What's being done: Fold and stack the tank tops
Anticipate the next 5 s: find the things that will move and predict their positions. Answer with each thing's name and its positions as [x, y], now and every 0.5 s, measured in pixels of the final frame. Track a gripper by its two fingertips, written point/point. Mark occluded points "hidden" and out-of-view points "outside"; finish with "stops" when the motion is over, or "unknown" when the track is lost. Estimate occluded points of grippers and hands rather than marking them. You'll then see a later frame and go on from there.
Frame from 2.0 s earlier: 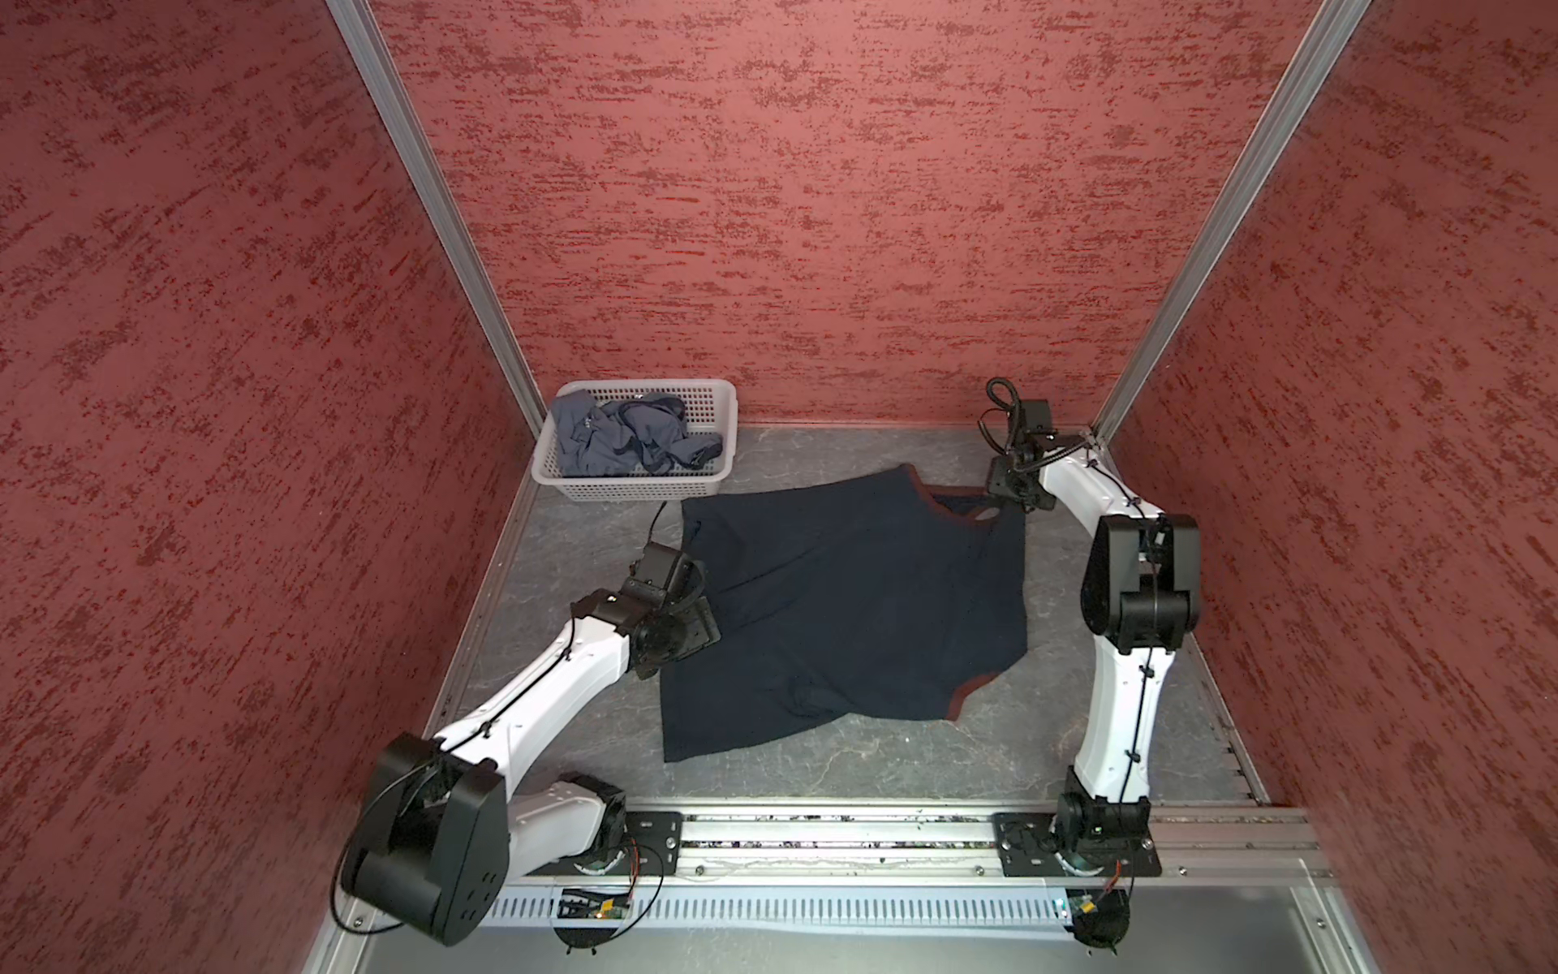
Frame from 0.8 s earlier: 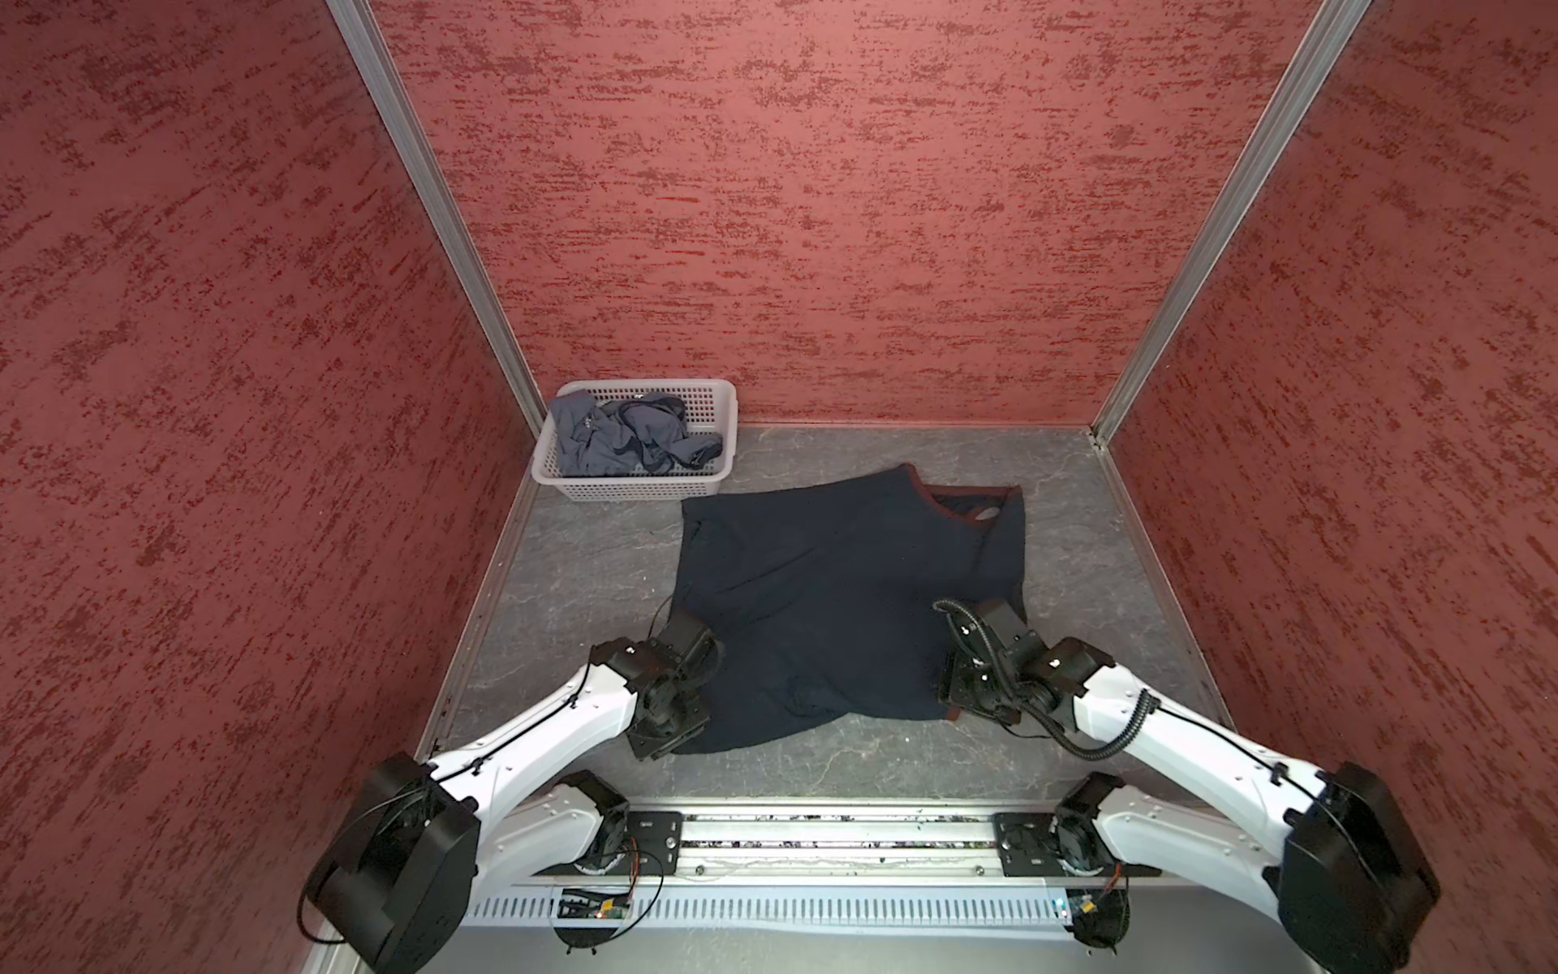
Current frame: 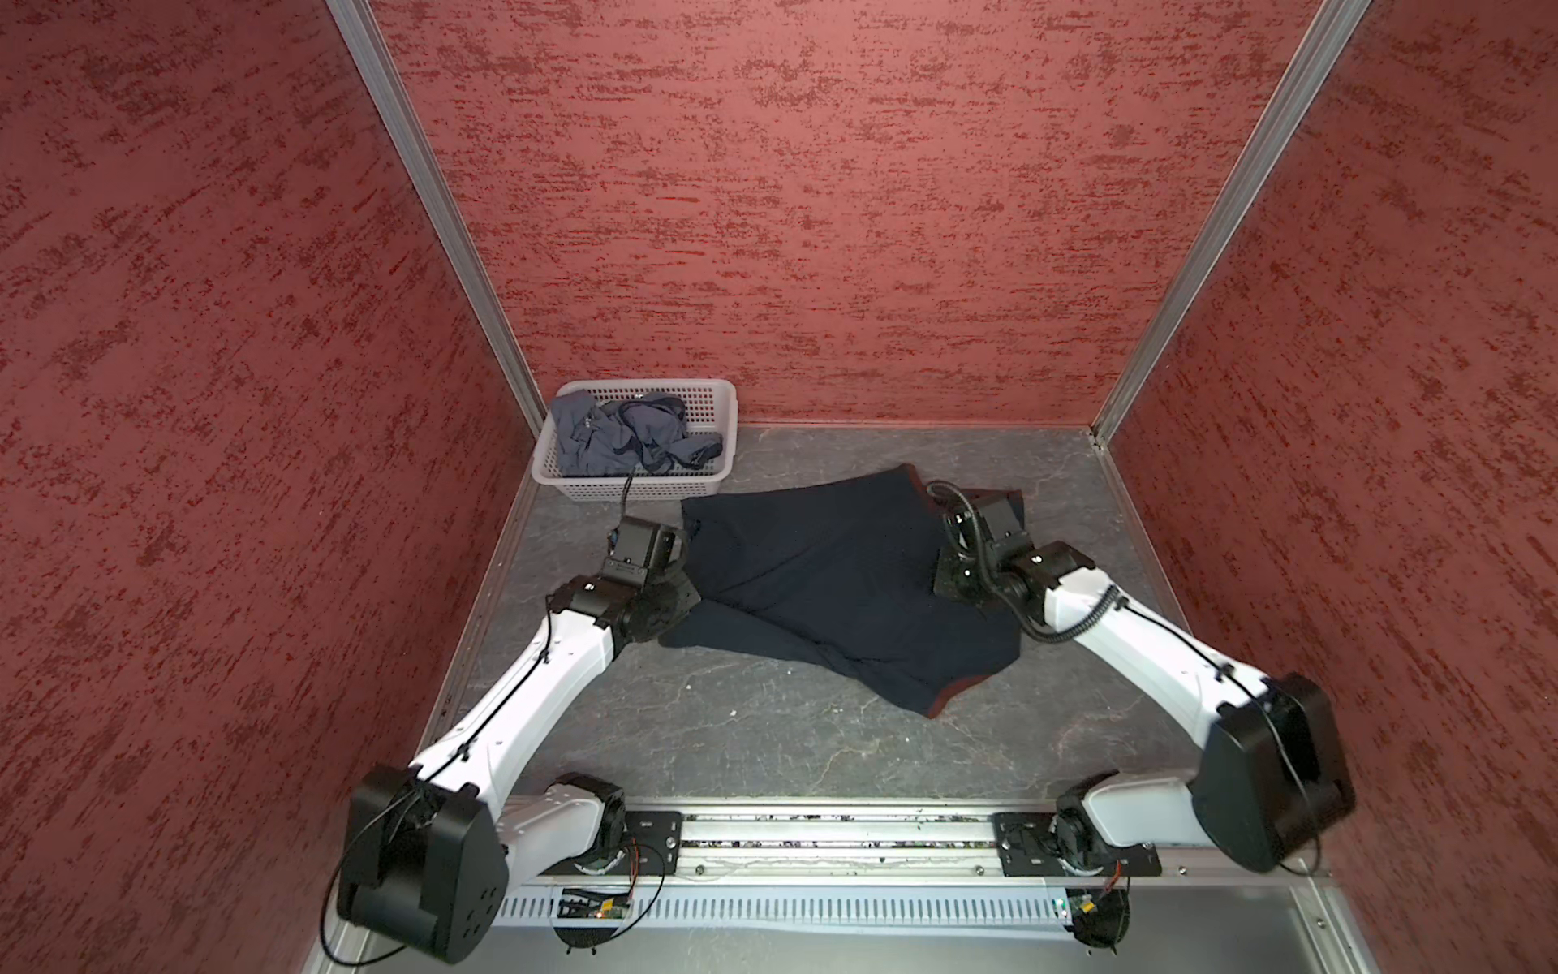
robot's left gripper: [684, 599]/[684, 598] [695, 563]/[695, 563] [694, 558]/[695, 557] [687, 553]/[688, 553] stops
robot's right gripper: [939, 581]/[940, 581] [906, 659]/[934, 664] [890, 702]/[908, 707] [910, 581]/[913, 582] [896, 694]/[928, 704] [892, 672]/[893, 672] [906, 524]/[907, 524] [919, 536]/[954, 541] [927, 649]/[953, 654] [930, 631]/[946, 634] [944, 626]/[950, 627]

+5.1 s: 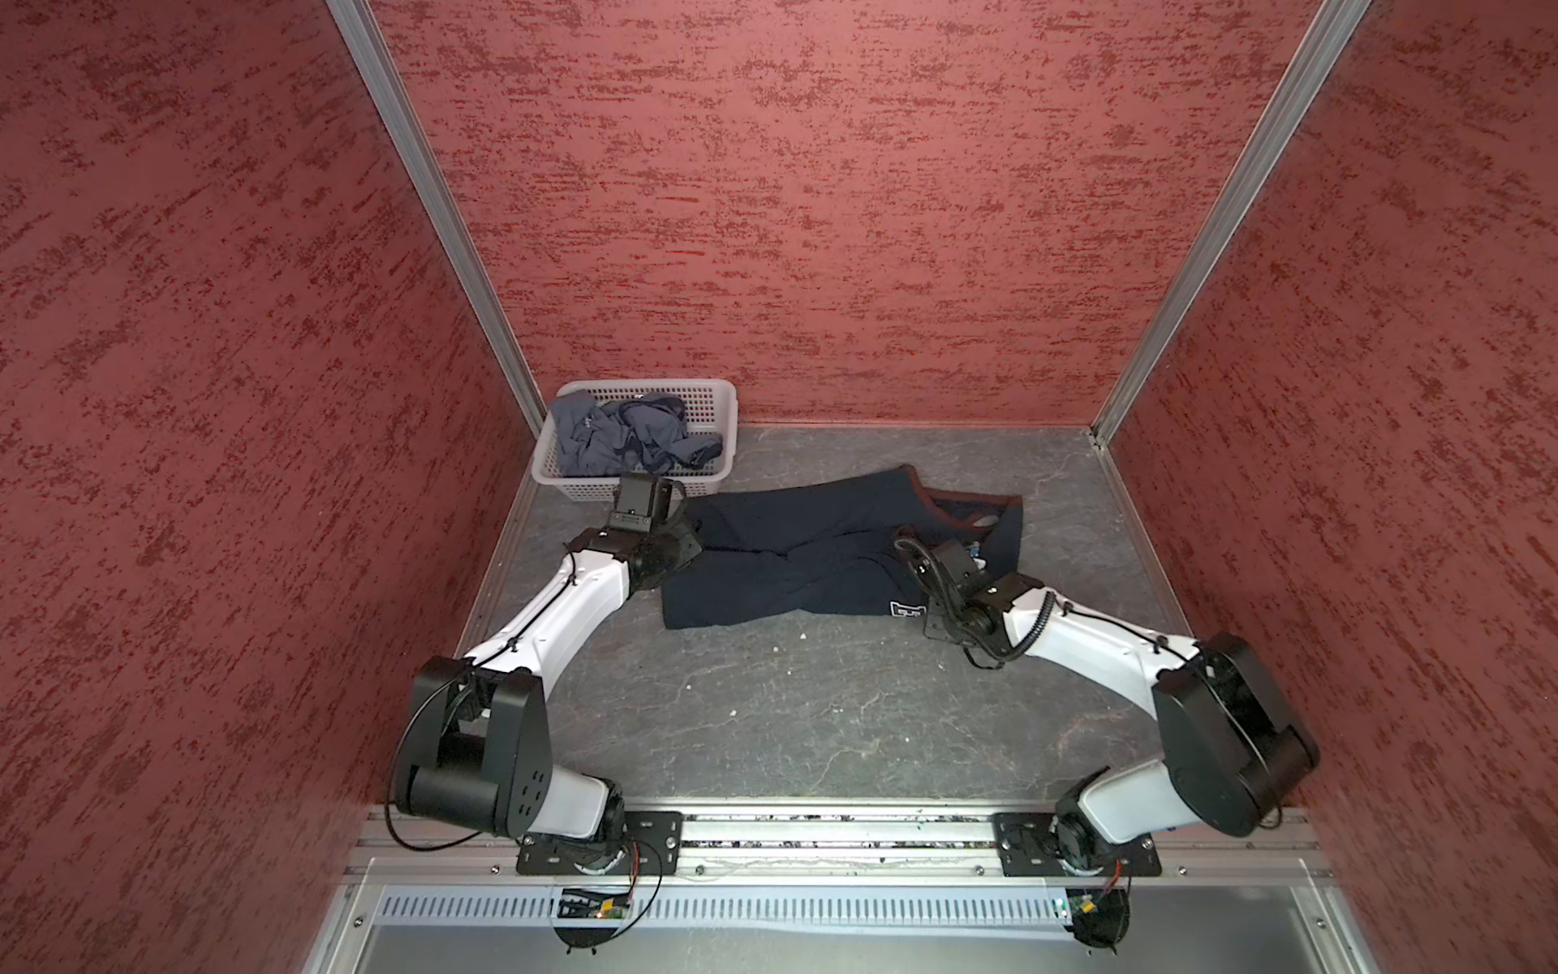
navy tank top with red trim: [840, 550] [828, 545] [828, 536] [833, 565] [850, 526] [839, 541] [841, 485] [854, 543] [854, 570] stops
robot's left gripper: [684, 550]/[684, 550] [645, 537]/[645, 537] [612, 531]/[613, 531] [646, 539]/[646, 539] [558, 475]/[559, 474] [599, 406]/[599, 406] [618, 390]/[618, 390] [675, 599]/[676, 599] stops
robot's right gripper: [949, 622]/[953, 623] [1045, 561]/[1046, 561] [1094, 529]/[1096, 529] [1052, 573]/[1054, 574] [1192, 470]/[1195, 471] [1137, 432]/[1139, 433] [1160, 389]/[1162, 390] [1072, 584]/[1074, 585] [1045, 571]/[1068, 584] [1041, 549]/[1079, 570] [939, 649]/[969, 663]

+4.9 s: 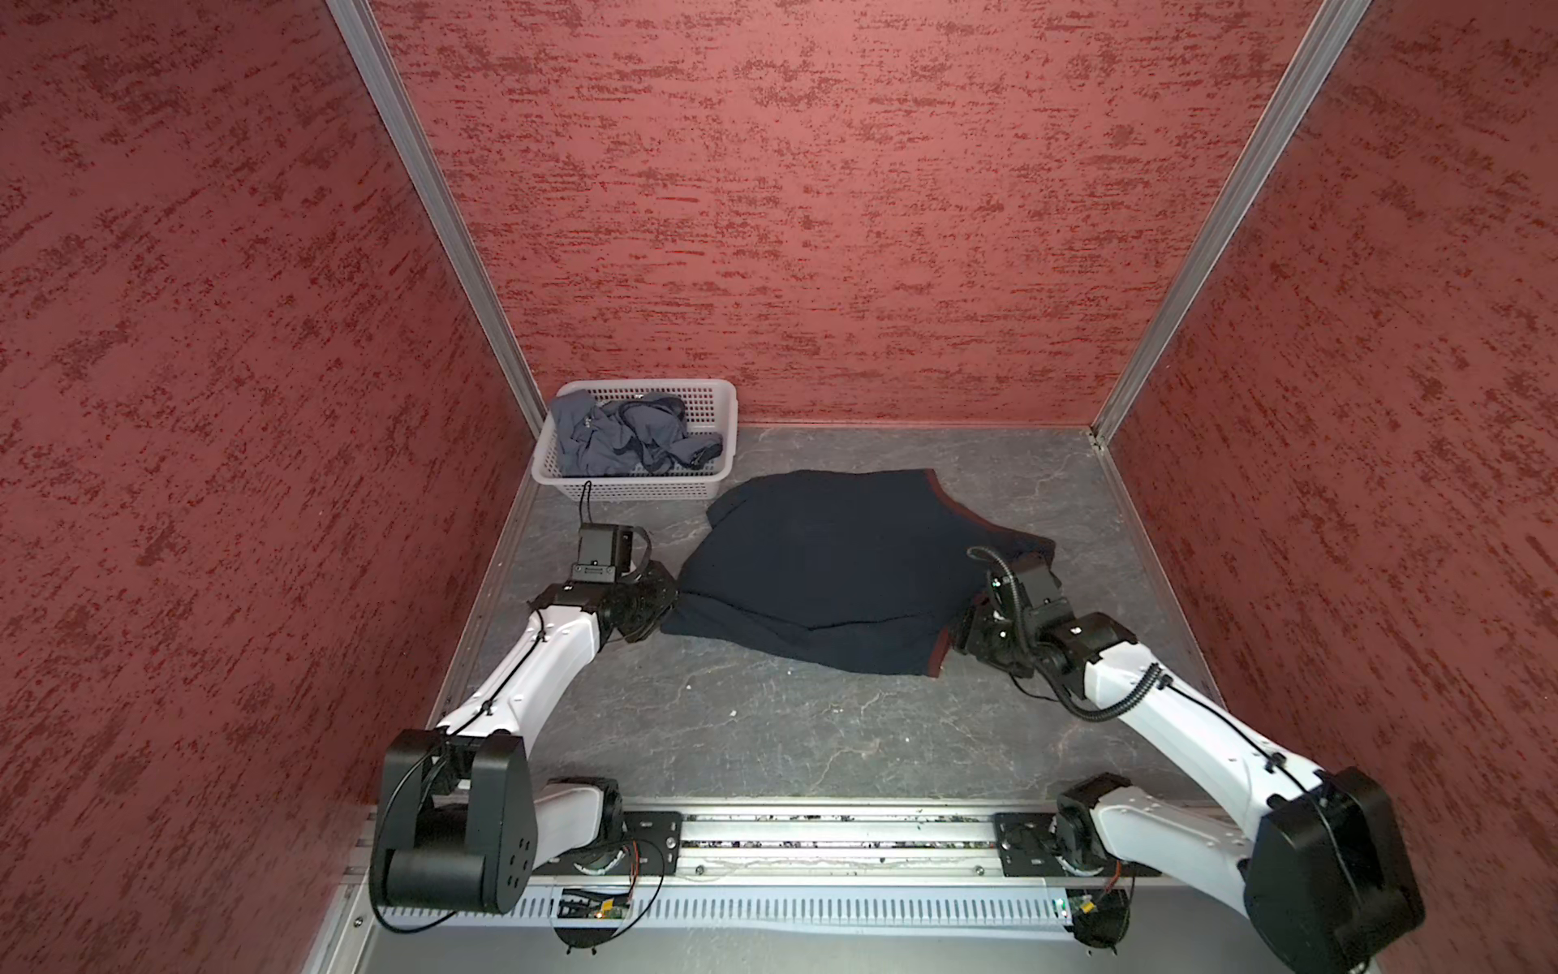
robot's left gripper: [678, 598]/[678, 598] [677, 606]/[678, 606] [678, 594]/[679, 593] [680, 560]/[683, 558] [684, 560]/[685, 559] [669, 631]/[669, 630] [672, 660]/[674, 658] [684, 600]/[688, 597] [679, 582]/[697, 566] [682, 560]/[714, 539] [705, 595]/[733, 579]
robot's right gripper: [951, 632]/[984, 647] [919, 657]/[934, 665] [927, 627]/[927, 628] [950, 574]/[951, 574] [946, 565]/[946, 565] [958, 644]/[958, 644] [956, 665]/[956, 666] [954, 608]/[954, 609] [943, 582]/[963, 589] [1021, 554]/[1054, 571] [1023, 555]/[1047, 567]

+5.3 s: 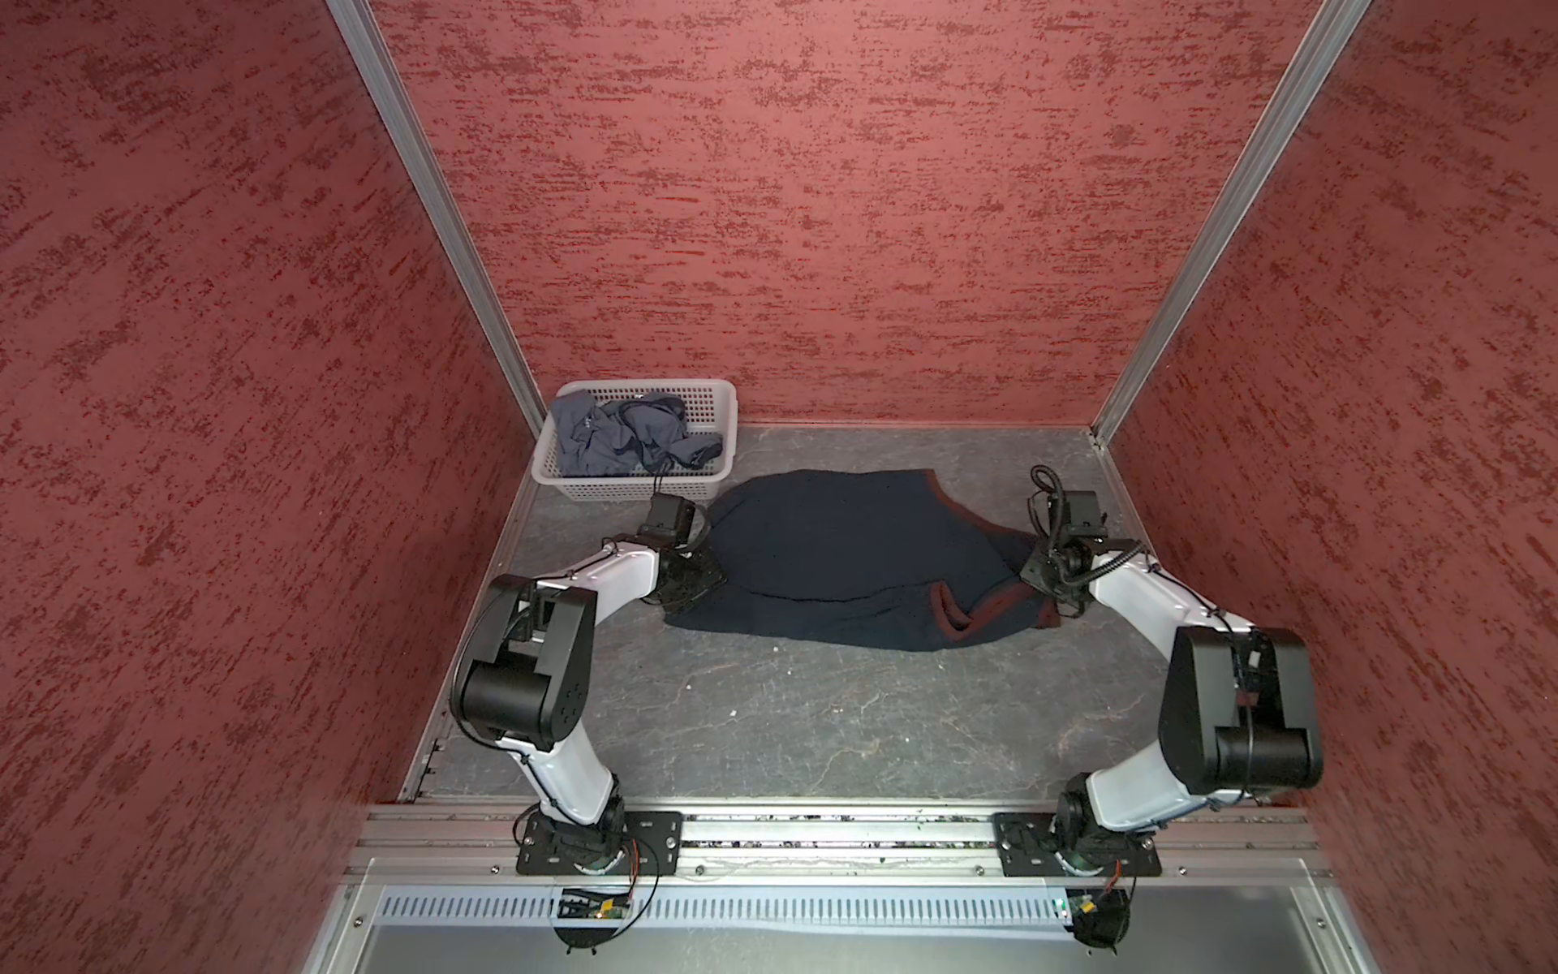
robot's left gripper: [697, 598]/[724, 580] [678, 609]/[703, 587] [666, 616]/[691, 591] [650, 622]/[679, 591] [654, 612]/[689, 585] [664, 611]/[684, 598] [667, 606]/[673, 602] [661, 589]/[662, 588] stops
robot's right gripper: [1047, 580]/[1050, 581] [1070, 602]/[1071, 602] [1069, 653]/[1070, 654] [1069, 638]/[1103, 667] [1083, 612]/[1126, 651] [953, 581]/[993, 599] [905, 587]/[933, 597] [900, 583]/[915, 588] [898, 591]/[918, 598] [915, 593]/[916, 593] [922, 589]/[922, 590]

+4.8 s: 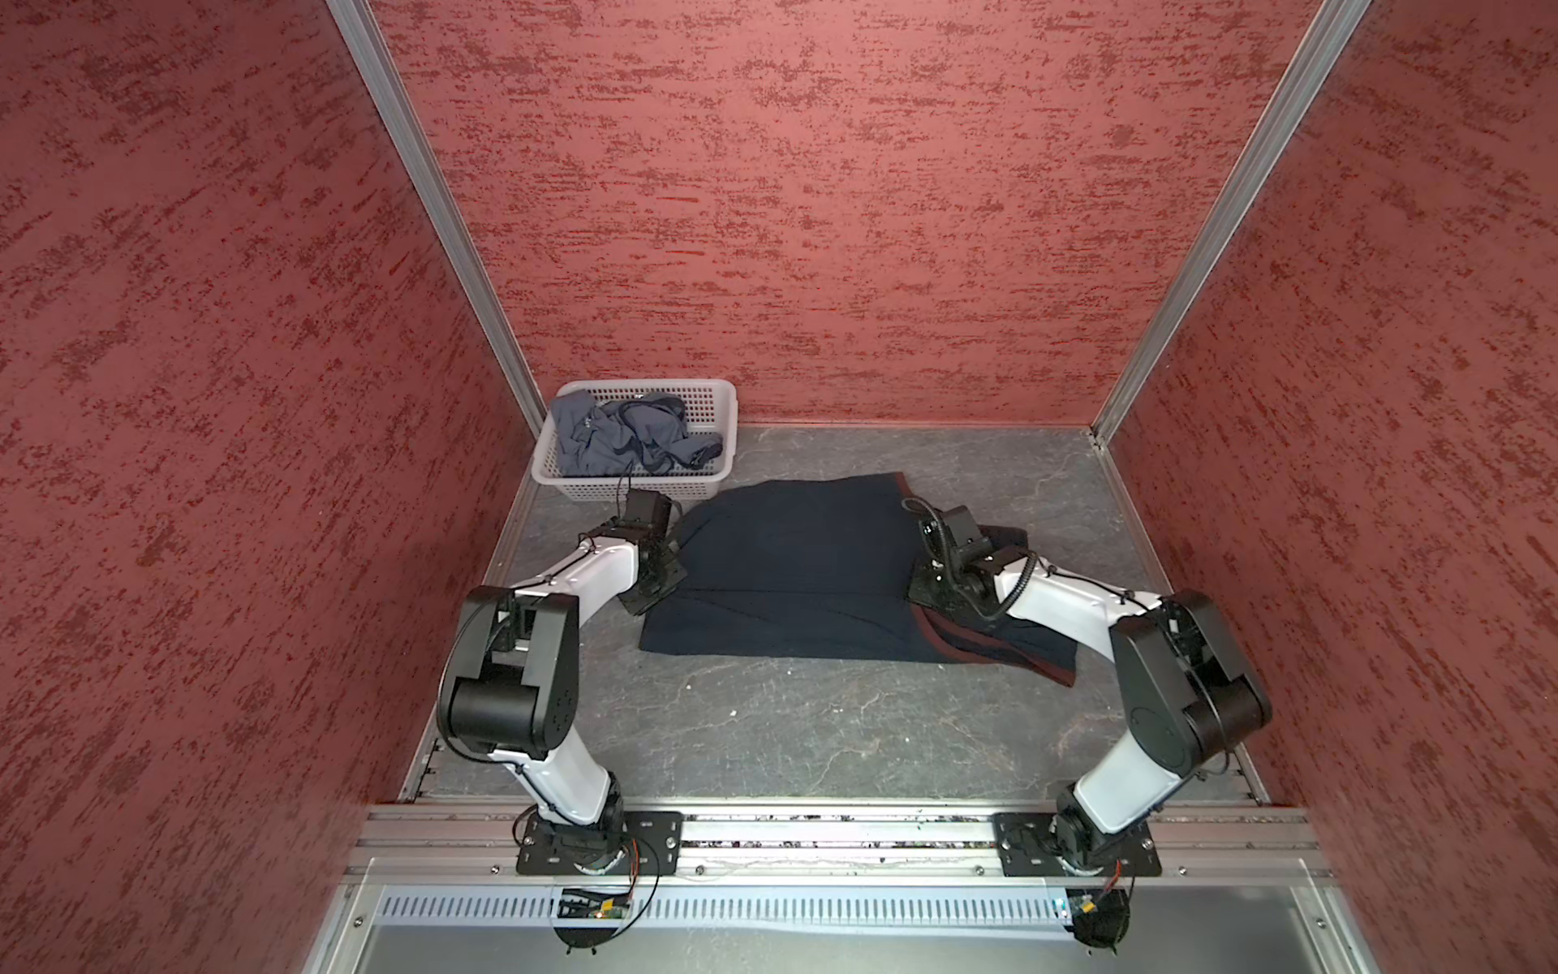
navy tank top with red trim: [845, 575] [845, 575] [845, 575] [845, 575] [869, 606] [889, 635] stops
robot's left gripper: [658, 591]/[660, 590] [651, 600]/[664, 591] [664, 587]/[703, 567] [691, 623]/[728, 606] [713, 659]/[754, 644] [727, 655]/[769, 634] [703, 548]/[733, 530] [701, 532]/[725, 519] [705, 524]/[726, 514] [704, 546]/[726, 535] [712, 542]/[716, 540]
robot's right gripper: [917, 592]/[918, 592] [924, 586]/[924, 586] [917, 574]/[949, 582] [897, 598]/[928, 603] [933, 636]/[964, 647] [970, 604]/[1013, 623] [948, 508]/[986, 523] [937, 505]/[970, 518] [932, 513]/[959, 522] [933, 525]/[958, 534] [939, 525]/[947, 528]

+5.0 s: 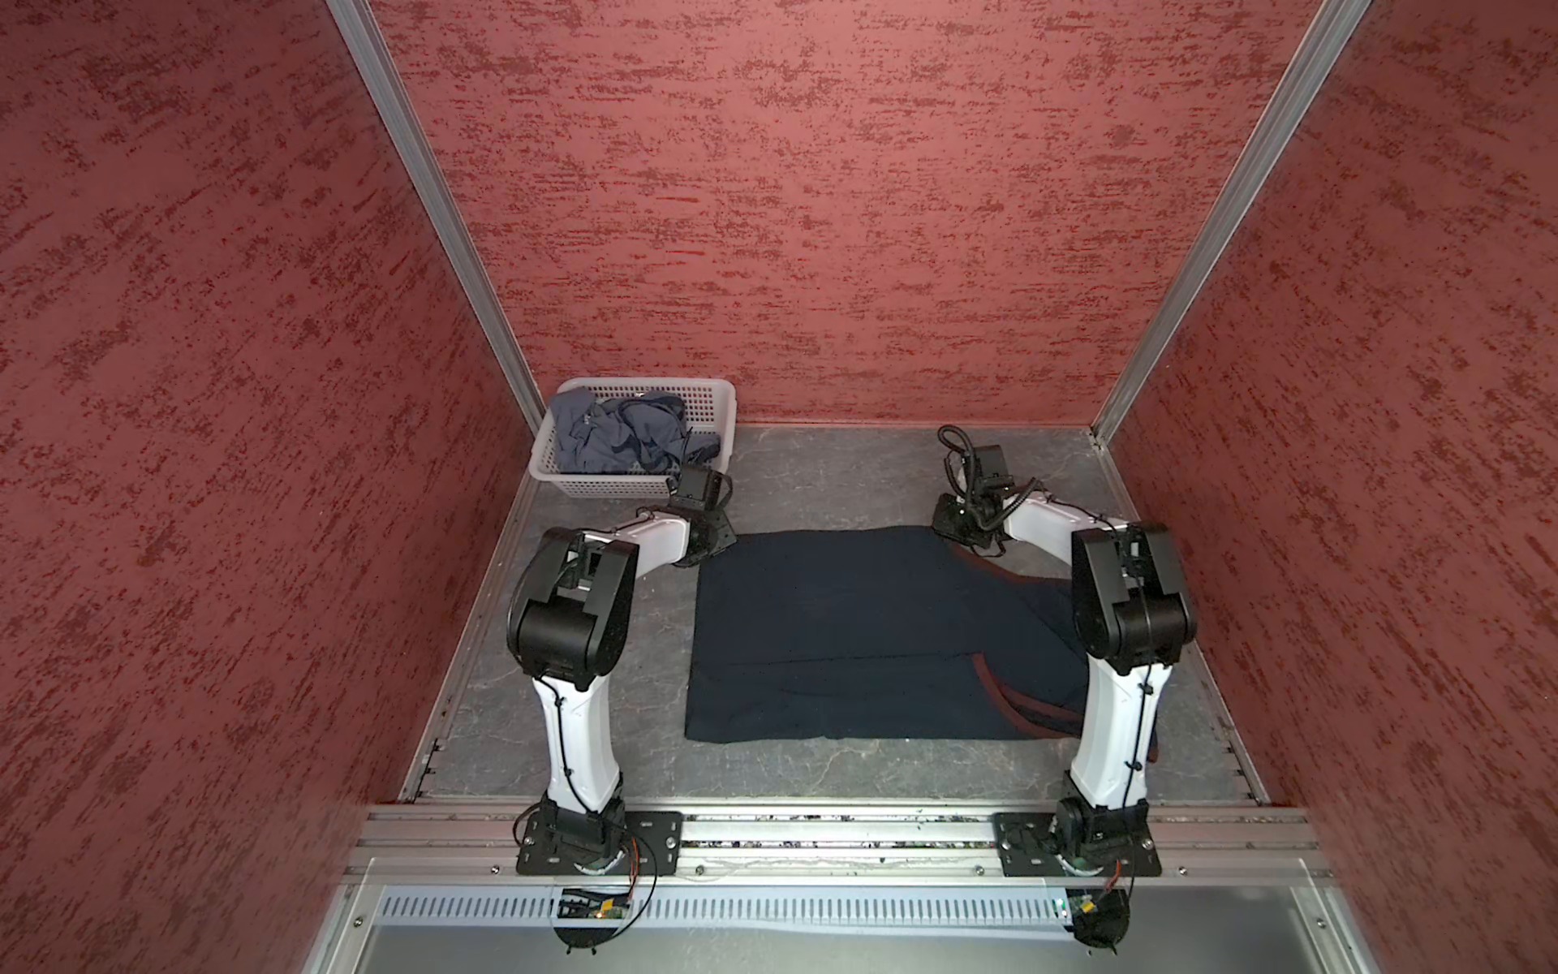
robot's left gripper: [712, 542]/[716, 540] [707, 531]/[707, 530] [714, 562]/[714, 562] [697, 621]/[705, 617] [693, 630]/[694, 629] [692, 644]/[692, 644] [667, 644]/[690, 628] [740, 601]/[769, 590] [729, 619]/[756, 605] [697, 623]/[721, 603] [689, 627]/[712, 605]
robot's right gripper: [939, 525]/[947, 528] [945, 519]/[947, 520] [957, 561]/[958, 562] [964, 614]/[968, 616] [962, 627]/[966, 629] [970, 642]/[974, 645] [972, 614]/[1008, 634] [1028, 545]/[1062, 570] [1042, 574]/[1061, 586] [1062, 546]/[1064, 547] [1050, 578]/[1068, 595]

